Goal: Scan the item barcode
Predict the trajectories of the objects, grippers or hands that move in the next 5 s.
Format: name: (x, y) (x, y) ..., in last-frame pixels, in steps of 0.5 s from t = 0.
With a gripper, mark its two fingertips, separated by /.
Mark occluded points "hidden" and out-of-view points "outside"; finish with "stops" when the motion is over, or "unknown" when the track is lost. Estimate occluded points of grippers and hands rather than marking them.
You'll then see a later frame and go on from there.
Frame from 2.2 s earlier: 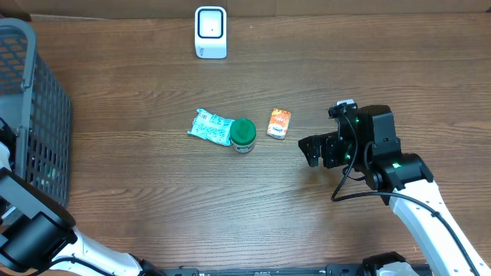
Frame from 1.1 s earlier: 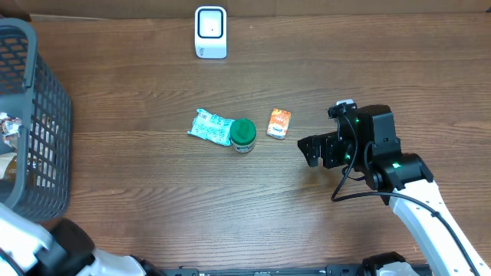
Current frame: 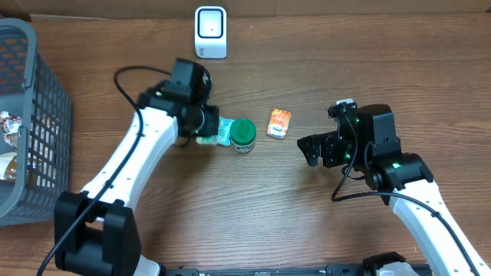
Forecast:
small teal tissue pack: (207, 136) (211, 145) (214, 154) (218, 163) stops
beige and brown crinkled bag: (14, 148) (14, 148) (14, 148) (14, 148) (14, 148) (15, 145) hidden hidden (117, 82) (177, 112) (182, 134)
robot's left gripper: (208, 127)/(211, 127) (178, 98)/(200, 95) (5, 87)/(36, 66) outside outside/(15, 151) (23, 167)/(31, 150) (11, 142)/(14, 136) outside (107, 89)/(114, 85) (166, 118)/(177, 111) (157, 115)/(191, 100)
robot's right gripper: (301, 144)/(334, 135) (301, 144)/(334, 135) (301, 144)/(334, 135) (301, 144)/(334, 135) (301, 144)/(334, 135) (301, 145)/(333, 136) (300, 145)/(333, 136) (300, 145)/(333, 136) (300, 142)/(333, 134) (297, 144)/(328, 135) (289, 154)/(318, 153)

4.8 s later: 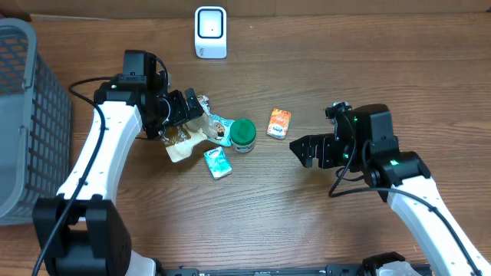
beige and brown crinkled bag: (186, 130) (176, 140) stops
small orange pack: (278, 123) (278, 123) (278, 123) (278, 123) (278, 123) (281, 108) (286, 88) (280, 85) (262, 97) hidden hidden
robot's left gripper: (169, 126)/(200, 109) (125, 104)/(167, 88) (124, 109)/(166, 94) stops
robot's right gripper: (292, 148)/(322, 143) (286, 126)/(316, 128) (286, 109)/(309, 111) (288, 114)/(300, 119) (279, 126)/(290, 131) (280, 130)/(280, 130) (294, 94)/(294, 94) (289, 90)/(289, 90) (264, 98)/(264, 98) (238, 4)/(238, 4) (226, 12)/(226, 12)

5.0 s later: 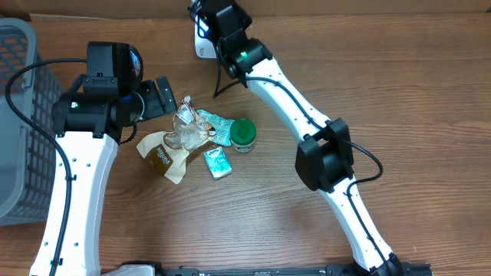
small orange pack: hidden hidden hidden (286, 9) (343, 73) (382, 106) (390, 124) hidden (390, 124) stops
robot's right gripper: (226, 12)/(226, 12) (219, 23)/(219, 23) (221, 26)/(222, 26) (303, 17)/(303, 17) (349, 78)/(350, 78) (387, 110)/(387, 111) (374, 100)/(388, 114) (270, 104)/(298, 103) (234, 130)/(265, 113) (228, 137)/(255, 117) (238, 134)/(254, 123)

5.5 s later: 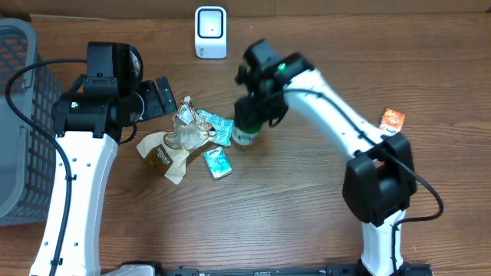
jar with green lid: (247, 128) (259, 87) (252, 69) (222, 15) (219, 7) (219, 4) (220, 2) hidden (332, 73) (364, 109) (369, 109)
robot's right gripper: (240, 122)/(258, 116) (267, 77)/(274, 75) (264, 71)/(269, 66) (217, 22)/(237, 8) (218, 24)/(225, 6) (219, 15)/outside (214, 16)/outside outside (329, 74)/(352, 74) (363, 99)/(384, 102) (362, 100)/(386, 105)

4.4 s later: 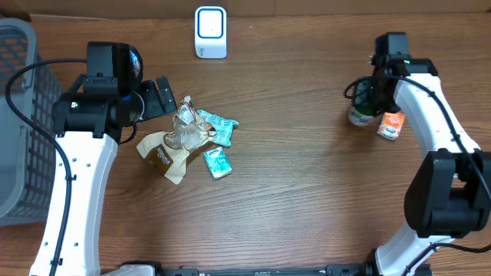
small teal tissue pack: (218, 163) (218, 163) (218, 163) (218, 163) (219, 160) (224, 148) (230, 135) (245, 102) (254, 78) (245, 37) hidden
robot's right gripper: (358, 100)/(379, 104) (363, 100)/(385, 104) (353, 103)/(390, 110) (279, 91)/(299, 90) (226, 157)/(243, 152) (224, 169)/(235, 166) (233, 176)/(233, 176) (258, 101)/(258, 101) (263, 91)/(263, 91) (252, 64)/(252, 64) outside

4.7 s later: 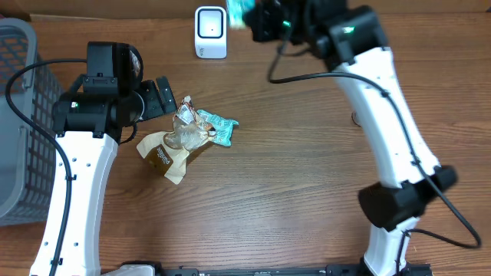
small teal tissue pack: (240, 9) hidden hidden hidden hidden (296, 26) (339, 103) (347, 121) (347, 121) (347, 120) hidden
flat light teal packet: (213, 127) (213, 127) (213, 127) (213, 127) (213, 127) (213, 127) (213, 127) (213, 127) (213, 127) (213, 127) (229, 129)
robot's right gripper: (248, 14)/(248, 14) (238, 5)/(238, 5) (234, 20)/(234, 20) (226, 20)/(226, 20) (227, 20)/(227, 20) (323, 52)/(324, 52) (345, 118)/(345, 118) (321, 110)/(347, 116) (247, 123)/(261, 127) (222, 130)/(232, 134) (228, 132)/(228, 132)

